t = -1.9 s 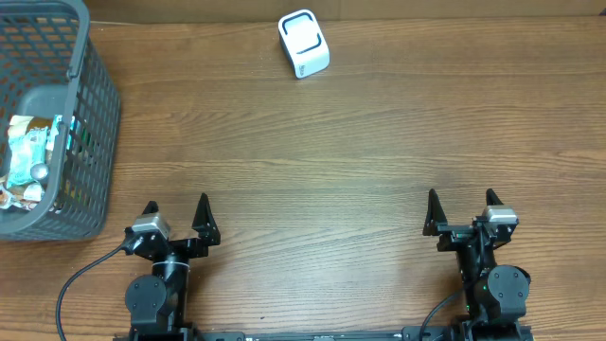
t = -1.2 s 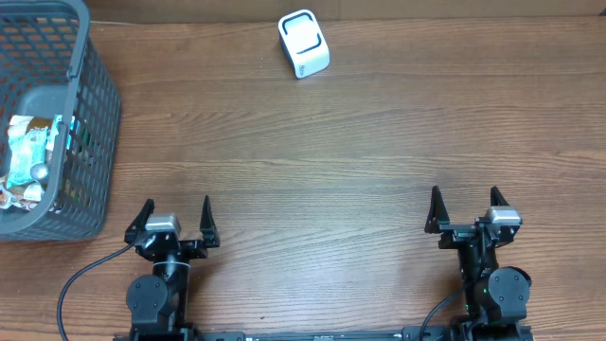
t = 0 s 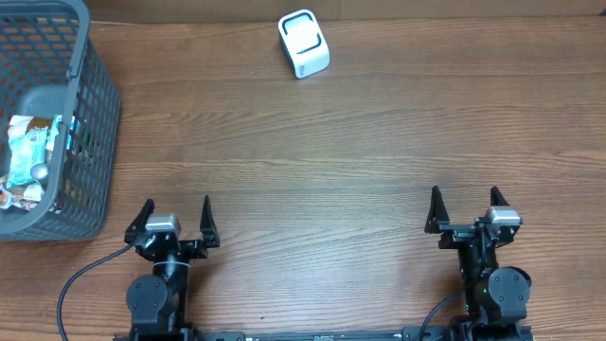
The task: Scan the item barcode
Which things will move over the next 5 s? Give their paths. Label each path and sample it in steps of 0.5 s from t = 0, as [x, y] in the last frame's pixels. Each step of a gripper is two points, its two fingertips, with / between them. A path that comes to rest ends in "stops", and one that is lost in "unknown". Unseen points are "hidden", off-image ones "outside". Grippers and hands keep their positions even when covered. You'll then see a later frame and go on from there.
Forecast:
robot's left gripper: [152, 201]/[203, 198] [152, 201]/[203, 198] [152, 201]/[203, 198] [146, 200]/[198, 196] [144, 195]/[198, 192] [111, 189]/[180, 191] [56, 193]/[145, 195] [123, 130]/[188, 132] [93, 126]/[147, 113] [6, 161]/[57, 125] [2, 182]/[40, 148]

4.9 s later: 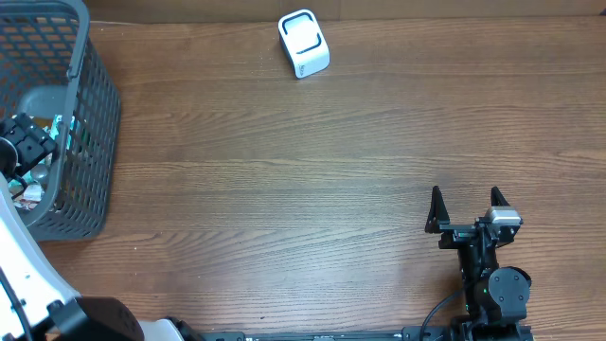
yellow bottle with silver cap: [52, 181] [52, 181] [52, 181] [52, 181] [52, 181] [52, 181] hidden hidden [95, 26] [212, 73] [329, 120]
robot's left gripper: [1, 178]/[41, 144] [21, 190]/[53, 163] [37, 195]/[64, 172] [44, 190]/[60, 177] [40, 189]/[60, 171] [44, 183]/[53, 174] outside outside [81, 24]/[96, 17] [234, 53]/[248, 50] [340, 108]/[352, 107]

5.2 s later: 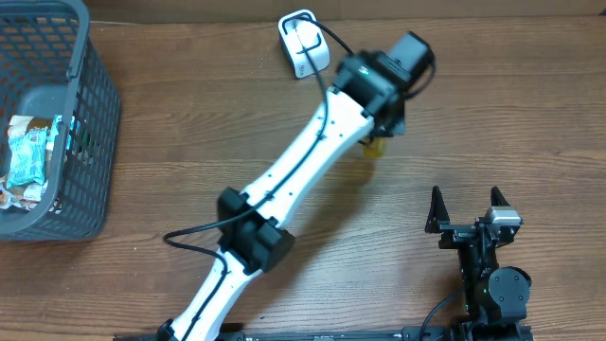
yellow bottle with silver cap: [376, 138] [383, 154] [385, 159] stops
robot's left gripper: [363, 124]/[375, 124] [375, 142]/[386, 143] [379, 148]/[391, 149] [379, 153]/[392, 154] [368, 154]/[412, 157] [376, 157]/[399, 160] [372, 158]/[406, 156] [359, 105]/[411, 105] [207, 37]/[266, 21] [4, 46]/[64, 2] outside/[14, 74]

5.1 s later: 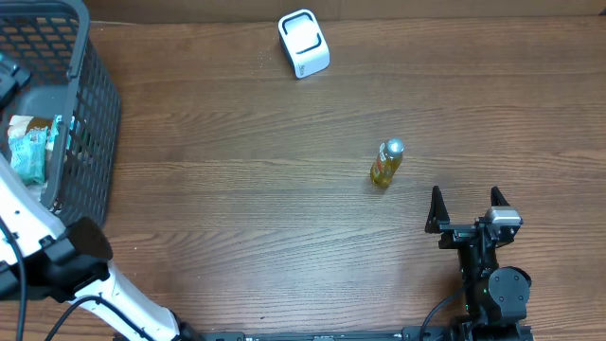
robot's left gripper: outside/[17, 88] [15, 151]/[48, 107] [40, 160]/[69, 118] [53, 161]/[79, 120] [57, 161]/[80, 119] [58, 160]/[80, 118] [60, 152]/[81, 110] [58, 159]/[80, 117] [53, 165]/[80, 124] [52, 159]/[77, 118] [57, 159]/[81, 118]

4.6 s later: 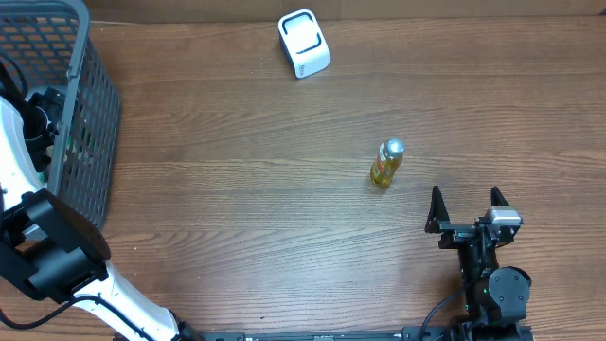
white jar with green lid: [79, 139] [77, 140] [76, 141] hidden hidden hidden hidden hidden hidden [309, 170] [309, 172]
small teal and white packet: [62, 133] hidden hidden hidden hidden hidden hidden hidden hidden hidden [330, 162]
robot's left gripper: [52, 159]/[77, 118] [59, 159]/[83, 118] [60, 161]/[82, 123] [69, 172]/[90, 137] [62, 162]/[80, 136] outside/[16, 48] [119, 58]/[155, 35] [259, 129]/[288, 112] [304, 169]/[328, 153] [303, 175]/[326, 159] [298, 183]/[333, 165]

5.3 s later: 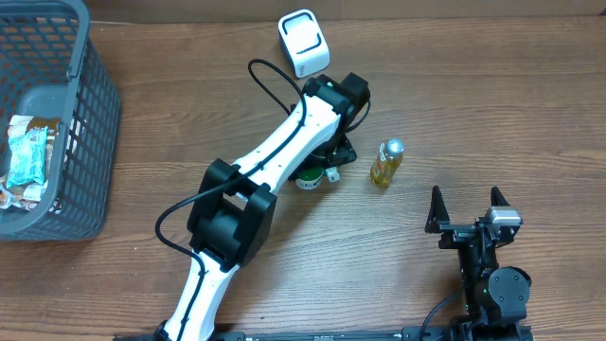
robot's left gripper: [291, 176]/[331, 163] [285, 139]/[330, 139] [290, 141]/[330, 153] [291, 156]/[325, 168] [294, 159]/[325, 170] [296, 164]/[324, 168] [281, 155]/[312, 157] [285, 155]/[319, 156] [287, 156]/[320, 157] [283, 155]/[326, 160] [256, 115]/[307, 122]

